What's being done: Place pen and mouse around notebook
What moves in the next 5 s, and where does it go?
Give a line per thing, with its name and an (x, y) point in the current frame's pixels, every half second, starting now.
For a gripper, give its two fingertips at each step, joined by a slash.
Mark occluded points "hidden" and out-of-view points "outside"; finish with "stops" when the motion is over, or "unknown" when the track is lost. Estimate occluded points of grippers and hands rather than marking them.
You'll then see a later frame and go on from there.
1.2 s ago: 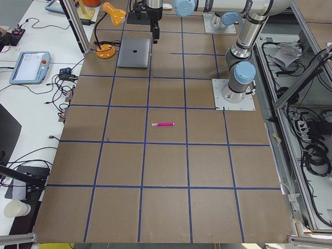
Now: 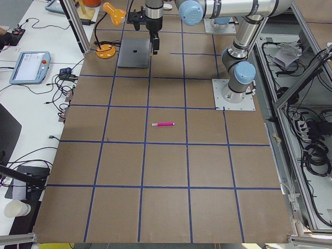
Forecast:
pink pen: (163, 125) (163, 125) (163, 125) (163, 125) (163, 125) (163, 125) (163, 124) (159, 111) (155, 93) (151, 67) (158, 55)
white computer mouse: (165, 7) (165, 7) (165, 7) (165, 7) (165, 7) (165, 6) (164, 4) (153, 3) (144, 6) (140, 12) (140, 15)
right gripper: (155, 54)/(155, 50) (160, 87)/(160, 82) (164, 116)/(164, 110) (164, 121)/(164, 115) (164, 126)/(164, 120) (164, 129)/(164, 123) (164, 127)/(164, 123) (161, 113)/(160, 110) (157, 94)/(155, 91) (154, 66)/(151, 65) (160, 54)/(157, 54)
left gripper: outside outside (168, 7)/(168, 3) (167, 8)/(167, 4) (167, 9)/(167, 5) (167, 9)/(167, 5) (165, 7)/(165, 3) (154, 7)/(154, 3) (145, 9)/(145, 5) (140, 15)/(140, 10) (140, 17)/(140, 13)

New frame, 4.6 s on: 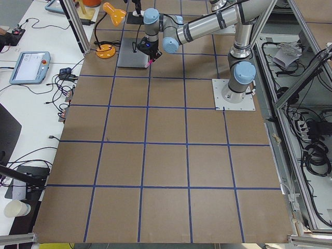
pink pen: (150, 62) (159, 54) (162, 52) (162, 54) stops
right gripper: (153, 61)/(150, 60) (161, 53)/(158, 52) (164, 51)/(161, 51) (164, 52)/(160, 52) (166, 49)/(162, 49) (169, 44)/(164, 46) (168, 41)/(164, 41) (162, 40)/(160, 38) (157, 41)/(156, 38) stops
left gripper: (140, 16)/(139, 11) (140, 17)/(140, 13) (141, 13)/(140, 9) (141, 7)/(141, 3) outside outside outside outside outside outside outside

